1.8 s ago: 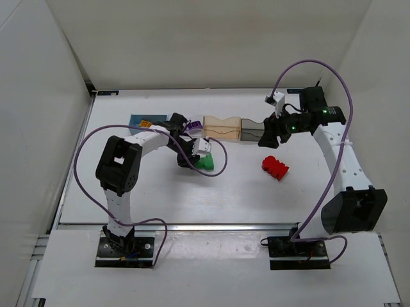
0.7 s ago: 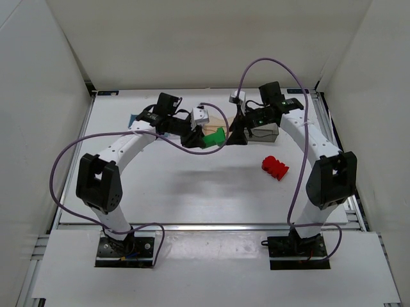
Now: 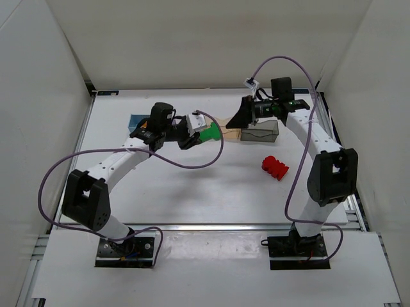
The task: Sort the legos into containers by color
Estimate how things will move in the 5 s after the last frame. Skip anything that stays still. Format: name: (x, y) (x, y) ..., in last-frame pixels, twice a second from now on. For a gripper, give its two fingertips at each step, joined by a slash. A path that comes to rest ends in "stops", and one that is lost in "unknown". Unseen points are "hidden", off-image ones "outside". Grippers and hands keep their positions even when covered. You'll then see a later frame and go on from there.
small green lego brick: (218, 137) (220, 127) (225, 128) (227, 128) (229, 128) (235, 127) (244, 128) (248, 131) (248, 132) (234, 134) (227, 136)
flat green lego brick: (215, 127) (217, 118) (221, 119) (223, 119) (225, 118) (232, 116) (241, 118) (245, 121) (245, 122) (234, 124) (227, 125)
long green lego brick: (212, 132) (214, 124) (219, 125) (220, 125) (222, 124) (228, 122) (237, 123) (241, 126) (240, 128) (229, 130) (222, 132)
thin green lego piece: (209, 134) (211, 126) (215, 126) (217, 127) (218, 125) (224, 123) (232, 124) (237, 128) (237, 130) (225, 133) (218, 134)
square green lego brick: (204, 136) (206, 128) (210, 128) (211, 129) (208, 133) (205, 140) (205, 155) (201, 175) (197, 186) stops
square green lego plate: (200, 137) (203, 130) (206, 130) (207, 131) hidden hidden (202, 155) (198, 174) (193, 185) stops
robot's left gripper: (200, 134)/(202, 142) (200, 124)/(204, 132) (205, 126)/(208, 134) (206, 126)/(209, 135) (207, 127)/(210, 135) (203, 136)/(205, 145) (207, 146)/(209, 153) (201, 168)/(204, 175) (199, 141)/(203, 144) (206, 127)/(207, 129) (209, 129)/(208, 131)
robot's right gripper: (225, 126)/(230, 123) (223, 120)/(226, 124) (217, 121)/(220, 124) (211, 129)/(213, 129) (213, 132)/(215, 132) (229, 122)/(231, 122) (231, 131)/(232, 130) (237, 132)/(238, 132) (235, 134)/(236, 133) (223, 140)/(223, 139) (218, 139)/(217, 137)

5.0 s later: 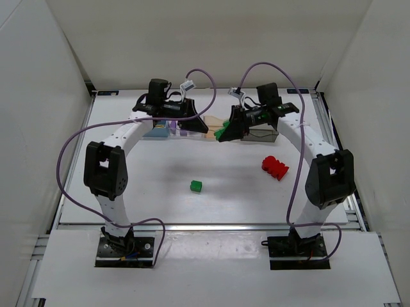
small green lego brick: (227, 136) (224, 136) (221, 135) (219, 135) (216, 136) (214, 140) (212, 144) (209, 141) (208, 139) (208, 140) (204, 141)
flat green lego brick: (227, 125) (225, 125) (223, 124) (222, 124) (221, 125) (221, 131) (222, 138) (220, 134) (218, 131) (219, 132) (231, 129)
long green lego brick: (222, 132) (220, 131) (219, 130) (218, 129) (219, 131) (220, 137) (221, 142) (217, 137) (215, 134) (216, 135) (228, 132)
thin green lego piece: (218, 134) (217, 134) (216, 133) (215, 132) (216, 133) (217, 138) (218, 143) (214, 138) (213, 136) (213, 137) (225, 133)
robot's left gripper: (209, 129)/(208, 131) (212, 129)/(211, 131) (214, 129)/(213, 131) (214, 131)/(214, 133) (215, 132)/(214, 134) (214, 135)/(214, 137) (214, 141)/(213, 143) (209, 135)/(209, 137) (209, 134)/(208, 136) (209, 135)/(208, 137) (200, 142)/(200, 144)
robot's right gripper: (218, 139)/(218, 137) (216, 138)/(216, 137) (214, 138)/(213, 136) (213, 138)/(212, 136) (212, 138)/(212, 136) (212, 139)/(213, 136) (214, 139)/(215, 135) (216, 137)/(217, 133) (217, 136)/(218, 134) (218, 136)/(218, 134) (231, 130)/(231, 128)

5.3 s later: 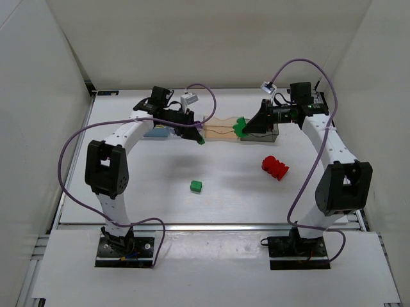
small green lego brick: (201, 141) (211, 127) (212, 123) (213, 128) stops
flat green lego brick: (243, 125) (247, 126) (247, 127) (245, 125) (237, 120) (228, 118) (224, 117) (223, 118) (242, 113) (240, 113) (224, 112)
long green lego brick: (240, 128) (244, 130) (244, 130) (242, 129) (235, 125) (226, 123) (222, 122) (222, 123) (217, 130) (213, 121) (202, 114)
thin green lego piece: (237, 129) (241, 132) (241, 132) (239, 131) (232, 127) (223, 125) (219, 124) (218, 124) (214, 132) (210, 122) (200, 116)
robot's left gripper: (200, 137)/(202, 139) (209, 121)/(214, 124) (209, 119)/(215, 121) (208, 121)/(217, 124) (214, 118)/(214, 121) (218, 120)/(216, 124) (221, 121)/(220, 125) (220, 125)/(220, 127) (212, 138)/(212, 139) (213, 122)/(215, 124) (199, 117)/(201, 118)
robot's right gripper: (242, 130)/(243, 128) (246, 132)/(248, 130) (246, 132)/(248, 130) (244, 131)/(246, 130) (240, 122)/(240, 121) (228, 124)/(228, 123) (223, 123)/(223, 122) (224, 124)/(224, 123) (245, 115)/(246, 114) (242, 120)/(244, 119) (224, 117)/(227, 114)

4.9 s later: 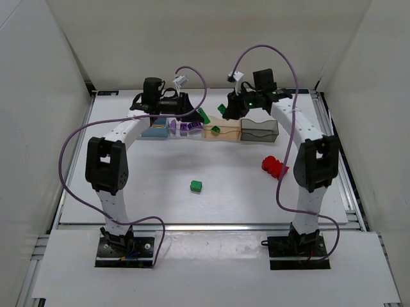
flat green lego brick: (223, 110) (226, 116) (230, 130) stops
long green lego brick: (204, 115) (198, 111) (197, 111) (198, 114) (205, 119) (206, 119) (207, 120) (207, 120) (210, 120) (227, 112) (229, 115)
thin green lego piece: (202, 117) (195, 113) (194, 112) (196, 115) (202, 120) (204, 120) (204, 121) (204, 122) (208, 122) (204, 126) (201, 121)
robot's left gripper: (202, 118)/(205, 120) (195, 113)/(197, 115) (194, 113)/(196, 115) (196, 117)/(197, 118) (203, 122)/(203, 123) (206, 122)/(205, 123) (207, 122)/(206, 124) (207, 123)/(206, 124) (209, 122)/(209, 124) (206, 129)/(206, 131) (200, 119)/(202, 121)
robot's right gripper: (223, 116)/(227, 112) (227, 123)/(230, 119) (226, 126)/(233, 116) (226, 109)/(231, 104) (214, 115)/(214, 112) (209, 119)/(208, 116) (205, 119)/(205, 118) (205, 120)/(205, 119) (210, 118)/(210, 117) (226, 111)/(226, 110) (227, 115)/(231, 112)

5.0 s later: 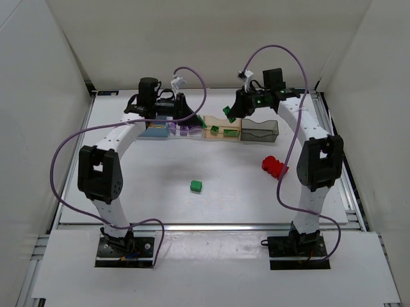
long green lego brick: (229, 114) (230, 117) (229, 121) (226, 127) stops
thin green lego piece: (201, 122) (196, 117) (192, 114) (197, 112) (207, 117) (209, 126) (210, 130) stops
robot's left gripper: (201, 121)/(202, 123) (194, 115)/(197, 117) (191, 114)/(194, 116) (192, 111)/(196, 113) (206, 117)/(210, 118) (211, 116)/(219, 120) (204, 105)/(214, 107) (140, 103)/(155, 104) (129, 125)/(147, 127) (131, 129)/(149, 131) (132, 126)/(149, 128)
robot's right gripper: (227, 115)/(230, 113) (229, 118)/(233, 113) (229, 124)/(232, 120) (224, 127)/(232, 115) (242, 109)/(255, 99) (244, 117)/(258, 107) (242, 132)/(250, 121) (212, 173)/(214, 160) (201, 187)/(206, 173) (202, 196)/(202, 180) (201, 196)/(203, 181)

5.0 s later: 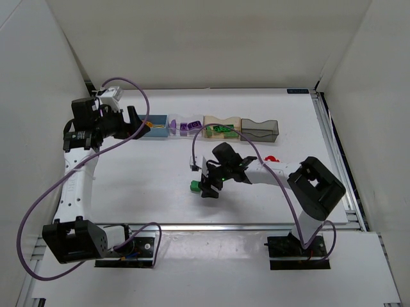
square green lego brick: (197, 186) (197, 186) (197, 184) (199, 175) (195, 150) (188, 139) (187, 138) (188, 138) (206, 134) (228, 128) (225, 127)
square green lego plate: (193, 185) (193, 185) (193, 183) (195, 174) (190, 149) (184, 138) (183, 137) (184, 137) (190, 127) (196, 113) hidden
robot's left gripper: (132, 126)/(149, 128) (132, 125)/(149, 127) (132, 127)/(150, 129) (153, 138)/(163, 139) (169, 146)/(174, 141) (179, 143)/(183, 138) (183, 142)/(186, 139) (184, 140)/(185, 139) (179, 136)/(181, 134) (196, 116)/(202, 117) (205, 120)/(212, 122)
robot's right gripper: (201, 196)/(203, 181) (197, 190)/(199, 178) (197, 188)/(198, 182) (202, 178)/(203, 171) (196, 153)/(197, 146) (188, 143)/(190, 135) (185, 143)/(186, 136) (185, 143)/(187, 136) (210, 151)/(212, 144) (222, 125)/(227, 121) (221, 125)/(226, 123)

